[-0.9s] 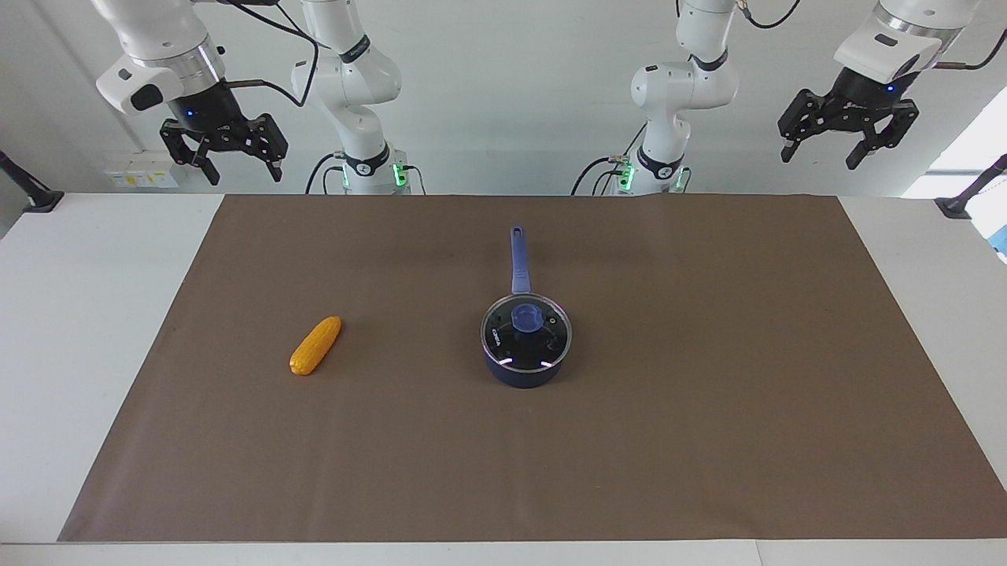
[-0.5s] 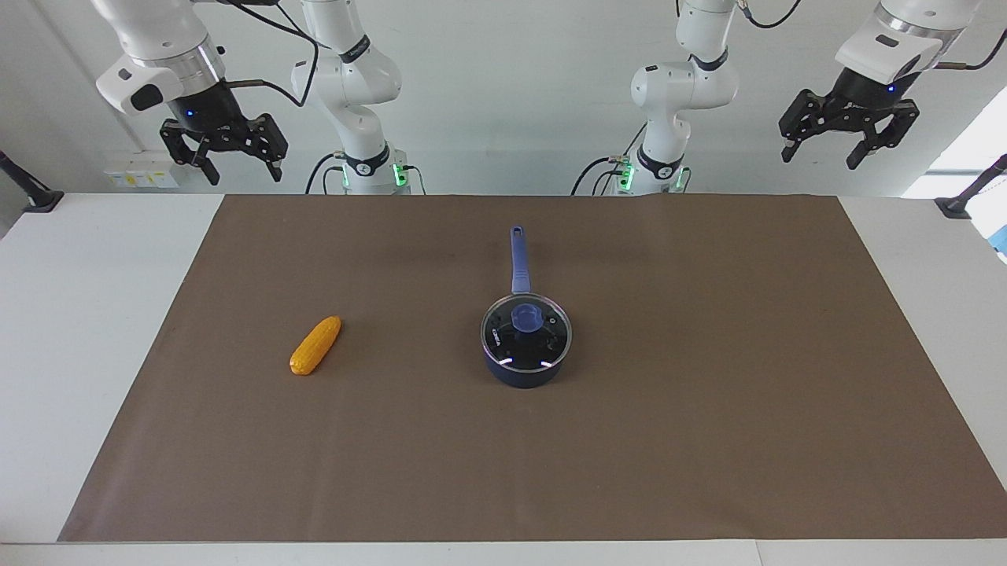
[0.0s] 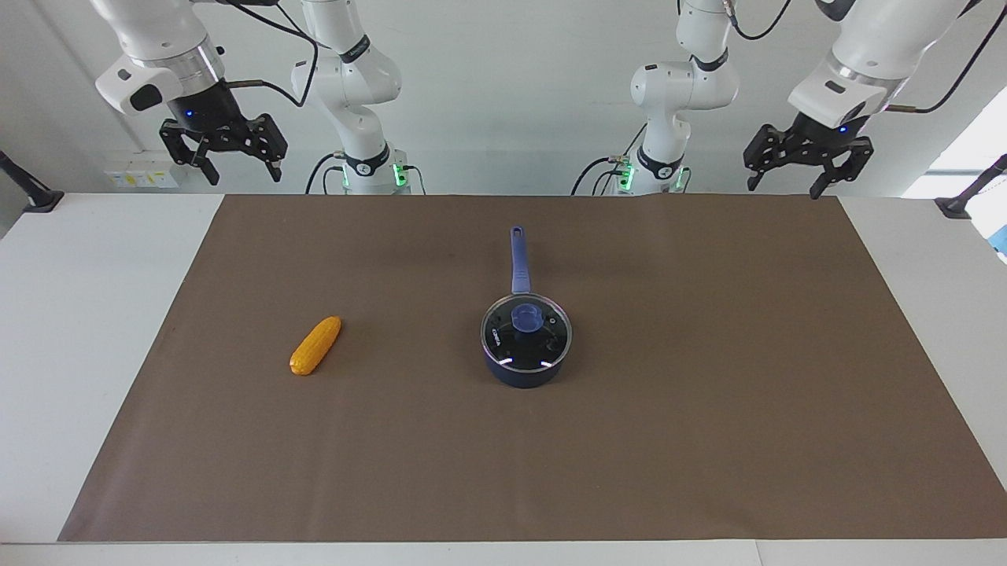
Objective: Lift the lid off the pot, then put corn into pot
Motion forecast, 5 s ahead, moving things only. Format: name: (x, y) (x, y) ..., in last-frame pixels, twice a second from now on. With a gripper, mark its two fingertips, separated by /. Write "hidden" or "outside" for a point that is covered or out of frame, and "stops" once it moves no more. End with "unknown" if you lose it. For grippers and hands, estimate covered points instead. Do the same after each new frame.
yellow corn cob: (315, 346) (315, 346) (315, 346) (315, 346) (315, 346) (315, 346) (315, 346) (314, 346) (304, 337) (333, 302) (440, 285)
glass lid with blue knob: (526, 330) (526, 330) (526, 330) (526, 330) (526, 330) (526, 330) (526, 330) (530, 329) (566, 316) (645, 321) (731, 333)
robot's left gripper: (755, 186)/(815, 194) (644, 235)/(698, 246) (556, 270)/(605, 275) (507, 300)/(555, 302) (501, 319)/(548, 321) (502, 322)/(548, 324) (508, 325)/(544, 325) (512, 325)/(542, 325) (550, 304)/(583, 302) (644, 319)/(678, 316) (727, 324)/(759, 324)
robot's right gripper: (217, 181)/(275, 178) (228, 205)/(284, 202) (260, 299)/(310, 298) (280, 332)/(325, 336) (290, 343)/(332, 349) (291, 343)/(332, 348) (295, 345)/(329, 349) (303, 348)/(320, 350) (298, 343)/(316, 345) (330, 297)/(351, 296) (431, 281)/(451, 282)

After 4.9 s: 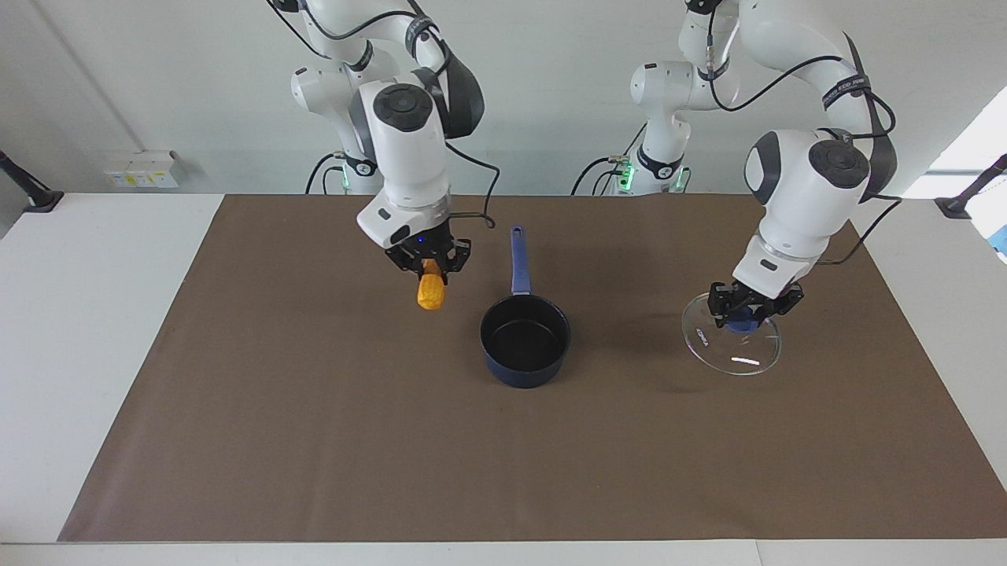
yellow corn cob: (431, 283) (490, 300) (529, 318) (535, 333) (530, 339) (527, 345) stops
robot's left gripper: (720, 327)/(753, 326) (721, 321)/(751, 322) (714, 321)/(743, 322) (708, 318)/(750, 321) (712, 308)/(760, 311) (682, 304)/(732, 307) (699, 295)/(751, 299) (766, 257)/(823, 263) (774, 204)/(834, 210) stops
robot's right gripper: (417, 283)/(437, 283) (498, 288)/(517, 289) (524, 321)/(542, 320) (527, 330)/(546, 330) (514, 331)/(551, 330) (496, 320)/(544, 320) (403, 289)/(458, 288) (326, 251)/(385, 249) (261, 205)/(320, 206) (234, 163)/(292, 165) (229, 183)/(286, 185)

